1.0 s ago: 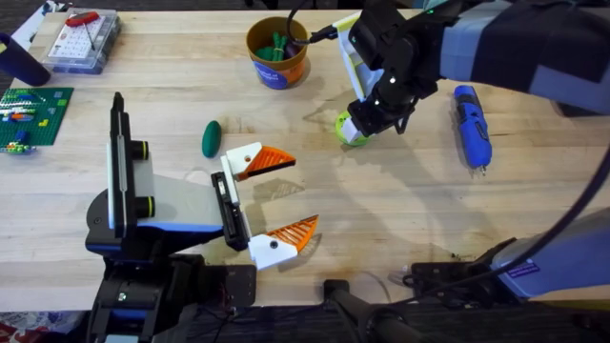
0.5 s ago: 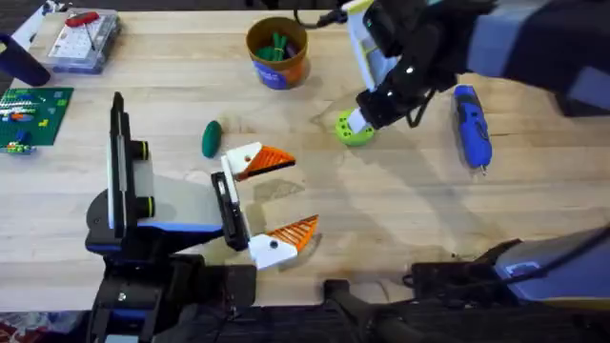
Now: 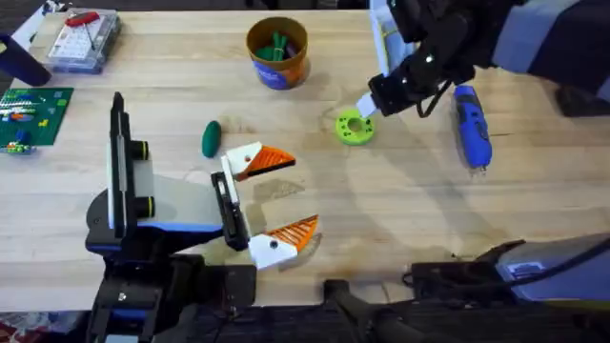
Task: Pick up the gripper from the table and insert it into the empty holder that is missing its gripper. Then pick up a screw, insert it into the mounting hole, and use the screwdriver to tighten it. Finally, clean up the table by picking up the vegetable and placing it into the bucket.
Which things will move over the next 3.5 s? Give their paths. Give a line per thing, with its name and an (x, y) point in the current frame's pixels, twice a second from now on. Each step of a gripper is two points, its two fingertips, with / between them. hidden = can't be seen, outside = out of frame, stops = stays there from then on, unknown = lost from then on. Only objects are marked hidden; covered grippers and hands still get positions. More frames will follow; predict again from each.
robot's right gripper: (372, 112)/(385, 106) (370, 122)/(383, 116) (369, 124)/(381, 119) (367, 125)/(379, 119) (369, 123)/(376, 120) (372, 121)/(372, 121) (373, 119)/(373, 119) (383, 86)/(383, 86)

